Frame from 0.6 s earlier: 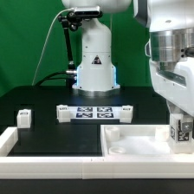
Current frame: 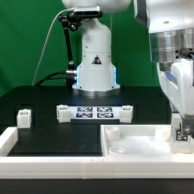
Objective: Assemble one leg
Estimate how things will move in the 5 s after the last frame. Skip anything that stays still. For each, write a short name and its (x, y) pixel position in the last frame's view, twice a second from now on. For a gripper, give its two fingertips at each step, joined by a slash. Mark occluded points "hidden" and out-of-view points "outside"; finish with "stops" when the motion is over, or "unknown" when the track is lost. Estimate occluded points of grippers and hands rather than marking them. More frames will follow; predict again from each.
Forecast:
gripper: (180, 124)/(185, 131) (173, 121)/outside (169, 122)/outside (165, 125)/outside (170, 126)/(192, 126) (172, 126)/(189, 126) (172, 125)/(187, 128) (177, 125)/(185, 129) (181, 124)/(182, 130) (176, 120)/(186, 132) (171, 120)/outside

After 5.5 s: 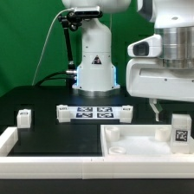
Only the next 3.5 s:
white table leg with tags: (181, 134) (181, 134) (180, 134) (179, 134) (179, 134) (181, 135) (178, 134) (177, 134)
gripper: (165, 122)/outside (162, 125)/outside (172, 125)/(189, 124) (171, 124)/(187, 126) (175, 123)/(185, 127) (181, 123)/(182, 128) (181, 123)/(179, 128) (182, 121)/(179, 132)

